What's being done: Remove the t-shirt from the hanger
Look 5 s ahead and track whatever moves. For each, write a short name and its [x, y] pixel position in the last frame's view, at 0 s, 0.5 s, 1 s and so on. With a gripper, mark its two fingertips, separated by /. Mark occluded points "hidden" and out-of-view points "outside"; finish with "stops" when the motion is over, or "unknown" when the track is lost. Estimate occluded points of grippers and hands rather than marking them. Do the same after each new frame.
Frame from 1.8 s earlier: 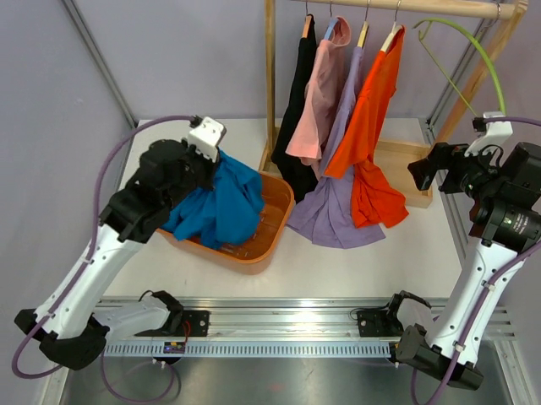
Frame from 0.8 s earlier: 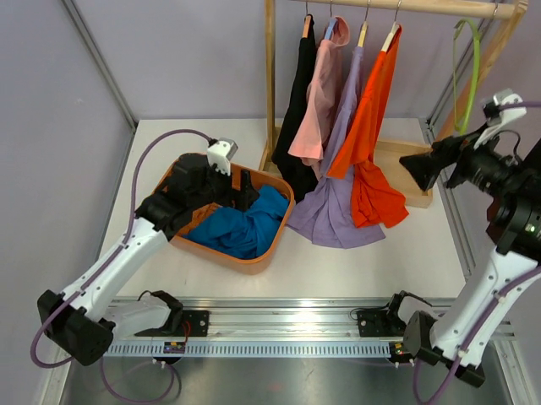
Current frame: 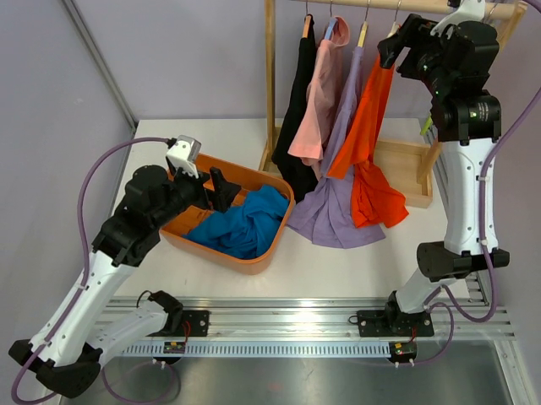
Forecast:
orange t-shirt: [370, 146] [371, 146] [384, 135] [386, 131] [389, 123] [399, 138] [398, 165] [394, 192] [389, 220] [378, 223] [363, 224]
purple t-shirt: [338, 173] [338, 173] [338, 173] [338, 173] [338, 173] [338, 173] [338, 165] [338, 154] [338, 143] stops
cream hanger: [386, 56] [388, 56] [397, 55] [401, 51] [406, 43] [411, 73] [395, 117] [372, 161] [349, 205] [339, 209] [332, 208]
green hanger: [451, 74] [448, 73] [455, 74] [456, 74] [458, 74] [463, 73] stops
robot's left gripper: [211, 176]/[240, 186] [211, 181]/[239, 188] [209, 182]/[237, 189] [214, 179]/[241, 188] [220, 176]/[246, 186] [227, 173]/[251, 192] [248, 173]/[263, 205] [296, 182]/[299, 220] [322, 171]/[323, 206] [324, 185]/[323, 208] [323, 203]/[323, 204]
robot's right gripper: [381, 45]/[410, 50] [378, 45]/[399, 52] [397, 55]/[403, 57] [400, 51]/[404, 51] [406, 43]/[410, 43] [423, 76]/[427, 76] [395, 187]/[398, 184] [379, 207]/[381, 202] [365, 216]/[366, 211] [359, 211]/[360, 207] [357, 208]/[358, 203]

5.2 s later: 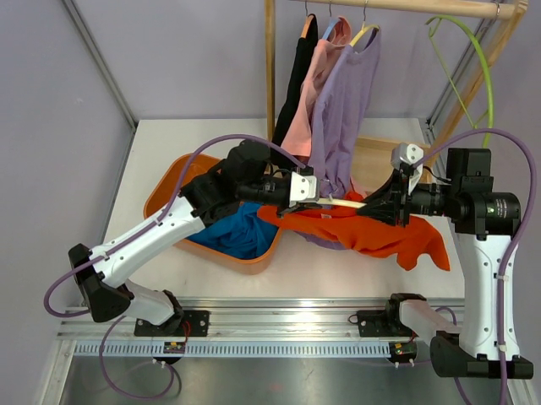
orange t-shirt: [360, 227] [347, 218] [340, 212] [343, 213] [339, 205] [336, 204] [328, 221] [323, 225] [324, 225] [337, 232] [345, 235]
cream hanger: [331, 208] [333, 189] [335, 175] [335, 176] [331, 173] [329, 181] [325, 198] [321, 200] [322, 201] [337, 203] [347, 203]
robot's left gripper: [322, 204]/[322, 206] [315, 186]/[316, 188] [328, 182]/[330, 183] [331, 184]/[333, 184] [326, 182]/[328, 183] [323, 179]/[325, 181] [319, 193]/[320, 195] [315, 194]/[315, 196] [316, 195]/[316, 197] [269, 151]/[293, 163] [283, 181]/[302, 175]
robot's right gripper: [356, 210]/[357, 205] [361, 165]/[379, 146] [363, 171]/[391, 167] [363, 159]/[369, 159] [356, 141]/[356, 141] [342, 169]/[344, 165] [351, 184]/[358, 143] [336, 203]/[335, 170] [334, 196]/[334, 193] [354, 221]/[356, 219] [355, 208]/[358, 206]

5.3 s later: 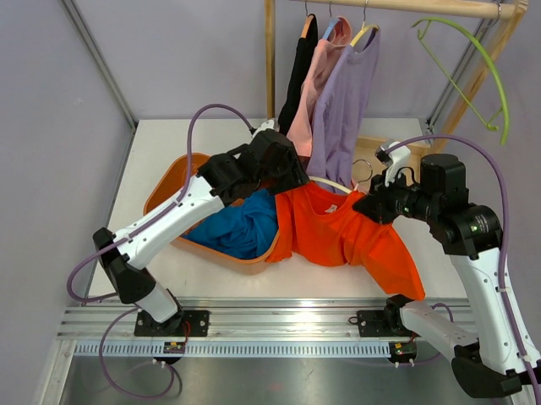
orange t-shirt: [346, 234] [346, 232] [349, 229] [351, 224] [352, 221] [352, 221] [351, 220] [350, 220] [349, 215] [348, 211] [347, 209]
cream hanger: [347, 200] [347, 197] [348, 197] [348, 192] [349, 180] [336, 188] [322, 196] [312, 202] [314, 198] [317, 195] [317, 192]
robot's left gripper: [292, 186]/[307, 180] [293, 186]/[299, 185] [263, 173]/[263, 173] [261, 178]/[261, 178] [275, 178]/[292, 180] [273, 154]/[286, 189] [307, 194]/[310, 225] [307, 202]/[308, 205] [306, 200]/[308, 201] [317, 198]/[319, 198] [318, 197]/[319, 198]
robot's right gripper: [355, 205]/[357, 203] [355, 203]/[358, 201] [362, 209]/[364, 207] [365, 206]/[368, 203] [371, 191]/[374, 188] [358, 212]/[359, 208] [339, 191]/[339, 187] [339, 198]/[339, 191] [346, 191]/[367, 166] [336, 186]/[355, 179] [346, 176]/[346, 176]

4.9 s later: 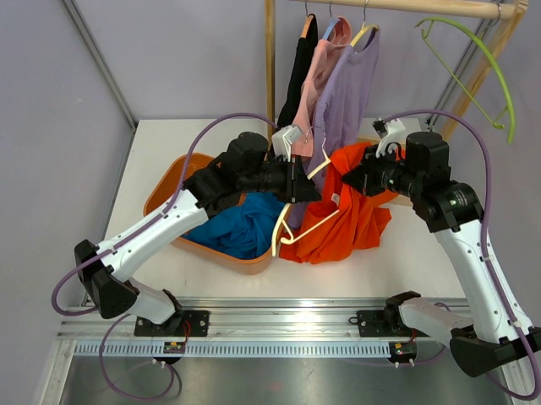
orange t-shirt: [347, 207] [347, 221] [346, 235] stops
cream hanger: [320, 192] [299, 196] [278, 200] [289, 198] [302, 196] [317, 180] [343, 139] [402, 110] [425, 106] [420, 89] [420, 70]
robot's left gripper: [320, 197]/[321, 197] [276, 206]/[278, 208] [238, 205]/[239, 208] [257, 202]/[258, 205] [281, 195]/[281, 198] [288, 186]/[288, 198] [221, 124]/[252, 158] [191, 127]/[229, 146] [213, 136]/[247, 155] [220, 140]/[252, 161] [235, 150]/[263, 172]
robot's right gripper: [344, 178]/[344, 178] [376, 163]/[376, 163] [368, 198]/[368, 198] [365, 206]/[375, 184] [347, 213]/[347, 187] [344, 210]/[344, 207] [359, 204]/[361, 200] [410, 135]/[414, 134] [419, 141]/[423, 141] [421, 91]/[424, 91] [418, 73]/[421, 74]

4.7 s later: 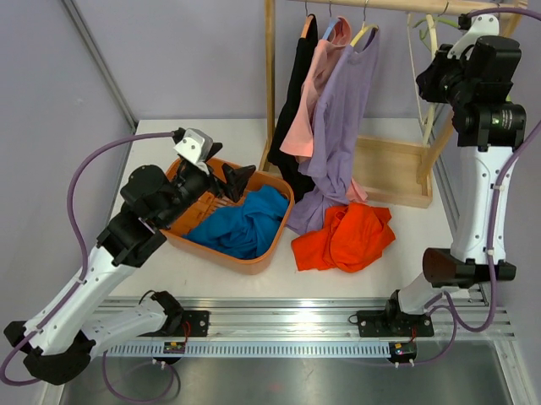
orange t-shirt: [346, 239] [346, 239] [346, 239] [345, 239] [344, 241] [328, 233] [264, 179] [204, 168] [207, 201] [204, 213] [205, 213]
purple t-shirt: [336, 138] [336, 138] [336, 138] [336, 138] [336, 138] [336, 140] [336, 150] stops
cream hanger: [427, 72] [414, 69] [414, 70] [414, 69] [417, 68] [421, 68] [418, 65] stops
robot's left gripper: [224, 146]/[255, 166] [259, 164]/[282, 188] [311, 203]/[330, 229] [334, 219]/[358, 237] [335, 246]/[337, 248] [333, 237]/[334, 237] [249, 152]/[250, 152] [182, 126]/[183, 127] [216, 200]/[219, 200] [189, 173]/[219, 172] [185, 169]/[215, 167]
robot's right gripper: [420, 78]/[424, 78] [412, 82]/[415, 82] [399, 100]/[434, 95] [394, 160]/[426, 155] [390, 172]/[422, 167] [389, 179]/[421, 174] [385, 183]/[416, 177] [383, 184]/[412, 178] [371, 199]/[395, 185] [374, 164]/[393, 149] [340, 105]/[363, 100]

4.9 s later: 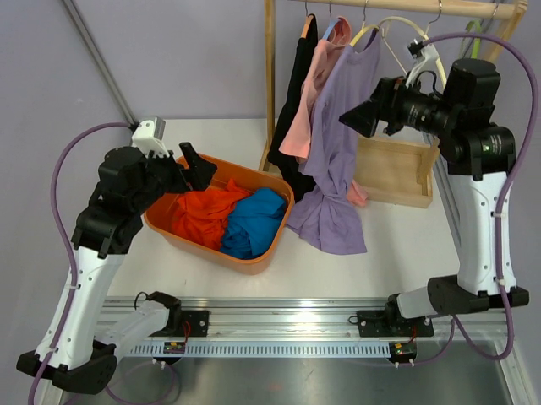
purple t-shirt: [335, 153] [335, 153] [338, 155] [351, 148] [353, 144] [358, 146] [365, 153] [369, 195] [369, 219] [370, 225] [360, 228]
yellow hanger: [353, 52] [354, 52] [363, 53] [379, 50] [378, 45] [382, 53] [390, 71] [372, 149] [350, 196] [343, 206] [332, 194]
robot's left gripper: [185, 166]/[215, 165] [187, 175]/[216, 172] [188, 177]/[217, 174] [196, 171]/[222, 171] [202, 168]/[227, 170] [204, 166]/[229, 169] [210, 160]/[235, 171] [262, 177]/[277, 208] [295, 179]/[301, 214] [311, 177]/[313, 202] [311, 193]/[311, 195]
robot's right gripper: [342, 117]/[363, 109] [328, 60]/[357, 64] [348, 61]/[357, 63] [379, 64]/[382, 64] [376, 53]/[380, 53] [381, 50]/[385, 50] [395, 86]/[399, 86] [380, 200]/[383, 198] [368, 219]/[369, 215] [363, 213]/[365, 209] [366, 204]/[367, 200]

